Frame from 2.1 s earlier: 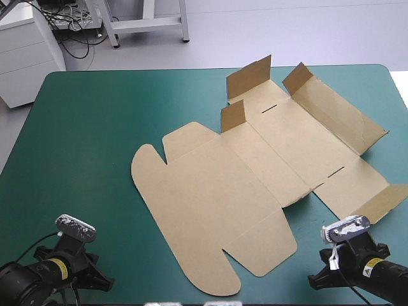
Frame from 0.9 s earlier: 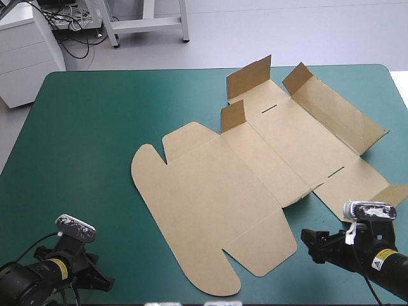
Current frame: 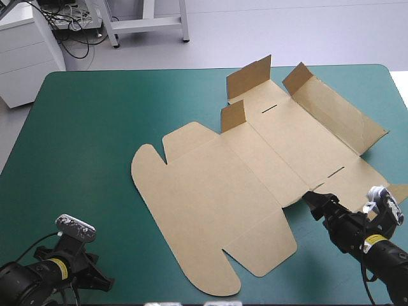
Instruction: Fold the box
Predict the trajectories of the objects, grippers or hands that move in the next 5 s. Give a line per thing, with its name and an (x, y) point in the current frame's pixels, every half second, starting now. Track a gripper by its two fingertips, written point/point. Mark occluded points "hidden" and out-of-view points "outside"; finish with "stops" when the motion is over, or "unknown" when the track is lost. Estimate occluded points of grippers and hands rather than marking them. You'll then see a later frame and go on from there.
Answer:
brown cardboard box: (262, 175) (262, 175) (257, 173) (252, 171) (250, 178) (246, 185) (236, 185) (226, 186) (221, 189) (225, 198) (226, 203)
left gripper: (87, 265)/(91, 267) (87, 265)/(91, 267) (87, 265)/(91, 267) (87, 265)/(91, 267) (79, 252)/(83, 254) (72, 240)/(76, 243) (68, 237)/(72, 240) (65, 234)/(69, 237) (62, 232)/(66, 235) stops
right gripper: (302, 200)/(309, 193) (297, 188)/(306, 181) (295, 183)/(301, 179) (292, 179)/(296, 176) (291, 155)/(293, 153) (283, 136)/(284, 133) (263, 132)/(264, 129) (243, 128)/(243, 125) (227, 129)/(227, 127) (221, 136)/(222, 128) (230, 126)/(234, 113)

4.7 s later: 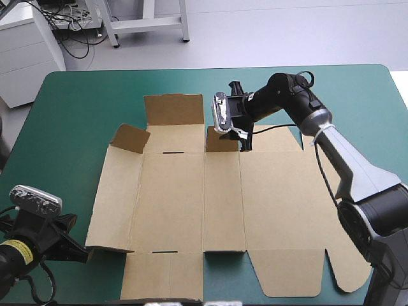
left gripper: (62, 232)/(66, 235) (62, 232)/(66, 235) (62, 232)/(66, 235) (62, 233)/(66, 235) (63, 232)/(67, 234) (91, 211)/(94, 213) (105, 193)/(106, 197) (107, 181)/(106, 186) (83, 179)/(83, 183) (63, 177)/(63, 181) (76, 178)/(70, 186)
right gripper: (221, 138)/(222, 126) (236, 117)/(242, 104) (266, 126)/(275, 114) (298, 144)/(310, 134) (329, 215)/(342, 205) (334, 235)/(348, 226) stops

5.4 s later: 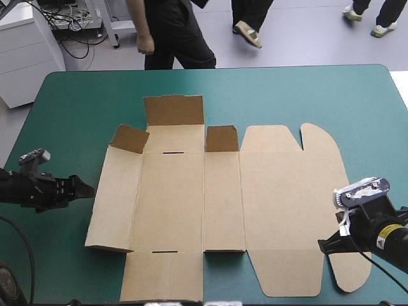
brown cardboard box: (226, 203) (226, 203) (226, 203) (227, 203) (226, 200) (223, 195) (225, 196) (228, 197) (230, 199) (229, 206) (227, 213)
left gripper: (95, 192)/(87, 201) (111, 203)/(103, 211) (128, 214)/(118, 221) (127, 216)/(121, 221) (123, 218)/(121, 220) (124, 200)/(122, 203) (146, 174)/(145, 178) (168, 149)/(168, 152) (188, 133)/(188, 136) (199, 151)/(199, 154) (210, 168)/(210, 172)
right gripper: (332, 234)/(346, 224) (332, 234)/(346, 224) (332, 234)/(346, 224) (331, 235)/(344, 224) (331, 235)/(344, 224) (332, 235)/(345, 225) (339, 237)/(350, 225) (345, 240)/(355, 226) (350, 241)/(358, 227) (351, 240)/(359, 225) (351, 238)/(360, 224)

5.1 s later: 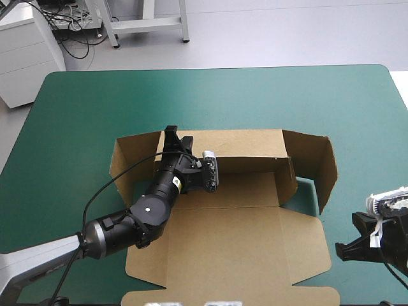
brown cardboard box: (226, 215) (224, 214) (224, 214) (223, 213) (222, 213) (222, 213) (220, 213) stops
right gripper: (351, 238)/(360, 223) (351, 235)/(359, 220) (351, 205)/(356, 188) (327, 161)/(333, 146) (319, 123)/(325, 111) (305, 124)/(310, 116) (302, 136)/(306, 130) (299, 149)/(302, 145) (291, 162)/(293, 158) (281, 176)/(282, 172) (267, 182)/(267, 178)

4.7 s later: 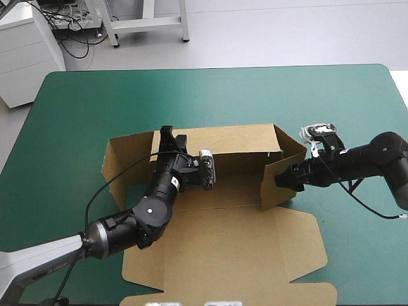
brown cardboard box: (218, 212) (217, 213) (217, 213) (216, 213) (223, 212) (241, 211) (249, 201) (249, 204) (248, 206) (247, 208) (245, 210)
left gripper: (209, 171)/(209, 175) (209, 172)/(209, 175) (209, 172)/(209, 175) (209, 171)/(209, 175) (212, 166)/(212, 175) (220, 155)/(221, 176) (230, 142)/(233, 172) (198, 136)/(207, 158) (123, 146)/(134, 164) (67, 167)/(83, 181) (56, 197)/(75, 208)
right gripper: (276, 182)/(277, 178) (260, 181)/(260, 177) (259, 177)/(259, 173) (265, 169)/(275, 164) (273, 162)/(278, 160) (284, 153)/(288, 151) (296, 139)/(300, 138) (295, 142)/(299, 140) (295, 143)/(299, 141) (294, 145)/(298, 143) (292, 145)/(296, 143)

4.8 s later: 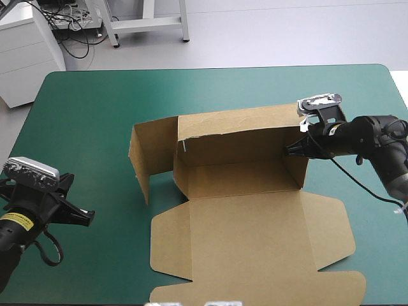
brown cardboard box: (245, 210) (244, 210) (243, 211) (240, 210) (237, 207) (236, 206) (236, 206) (245, 209) (260, 207) (273, 195) (280, 185)
left gripper: (56, 197)/(75, 208) (55, 196)/(74, 207) (55, 196)/(74, 207) (54, 196)/(73, 207) (53, 197)/(72, 208) (52, 198)/(71, 208) (52, 198)/(71, 208) (52, 198)/(71, 209) (54, 199)/(74, 209) (78, 191)/(93, 201) (103, 181)/(112, 192)
right gripper: (294, 147)/(298, 145) (287, 141)/(291, 139) (279, 135)/(284, 133) (277, 128)/(282, 127) (279, 122)/(286, 121) (281, 124)/(290, 123) (273, 138)/(291, 136) (274, 145)/(287, 142) (288, 137)/(293, 135) (307, 123)/(312, 121) (320, 113)/(325, 112)

